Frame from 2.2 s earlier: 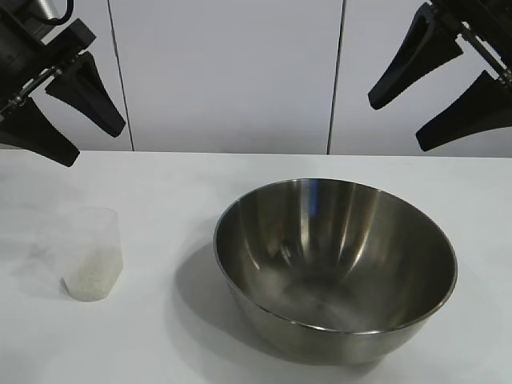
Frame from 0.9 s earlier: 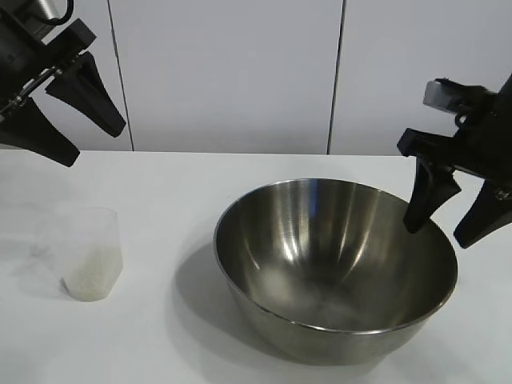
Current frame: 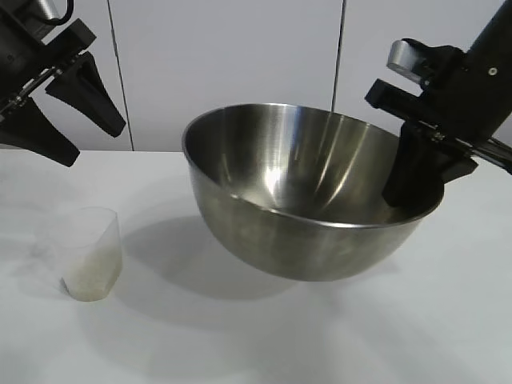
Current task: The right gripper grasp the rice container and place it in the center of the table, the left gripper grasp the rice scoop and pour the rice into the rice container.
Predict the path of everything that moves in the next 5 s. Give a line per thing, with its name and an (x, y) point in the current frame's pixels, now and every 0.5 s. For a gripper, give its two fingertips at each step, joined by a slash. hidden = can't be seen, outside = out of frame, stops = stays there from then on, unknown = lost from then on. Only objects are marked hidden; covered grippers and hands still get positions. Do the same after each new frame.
stainless steel bowl: (313, 190) (244, 228) (232, 253) stops
right gripper: (389, 201)/(412, 200) (333, 230)/(354, 225) (311, 243)/(341, 243) (327, 196)/(373, 203) (417, 110)/(462, 110) outside outside outside outside outside outside

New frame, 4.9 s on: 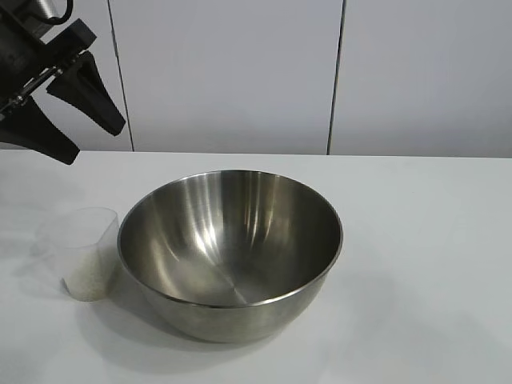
clear plastic rice scoop: (84, 253) (84, 253) (84, 253) (84, 253) (84, 253) (84, 253) (86, 252) (90, 250) (84, 247) (74, 210) (110, 128)
left gripper: (119, 130)/(74, 159) (120, 122)/(74, 149) outside outside (21, 218)/(2, 247) (30, 263)/(2, 308) (49, 263)/(22, 307) (65, 255)/(46, 289) (65, 232)/(55, 260) (53, 190)/(56, 222) (95, 92)/(83, 154)

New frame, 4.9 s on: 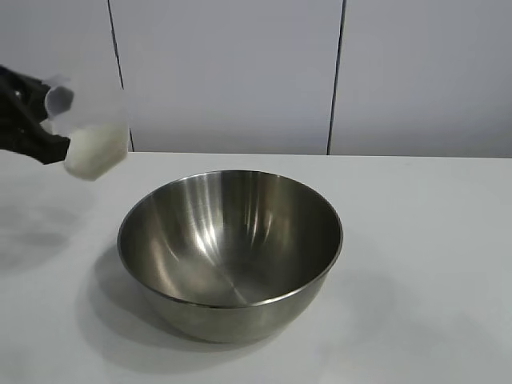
clear plastic rice scoop: (90, 128) (171, 126) (155, 87) (173, 129) (166, 126) (166, 99) (114, 62) (16, 78) (15, 157) (23, 232) (34, 243)
left gripper: (70, 98)/(66, 149) (167, 75)/(133, 169) (152, 43)/(110, 124) (200, 65)/(140, 135) (202, 51)/(144, 120) (175, 43)/(128, 130) (107, 23)/(127, 81) (0, 28)/(22, 63) outside (0, 220)/(10, 246) (8, 239)/(7, 262)

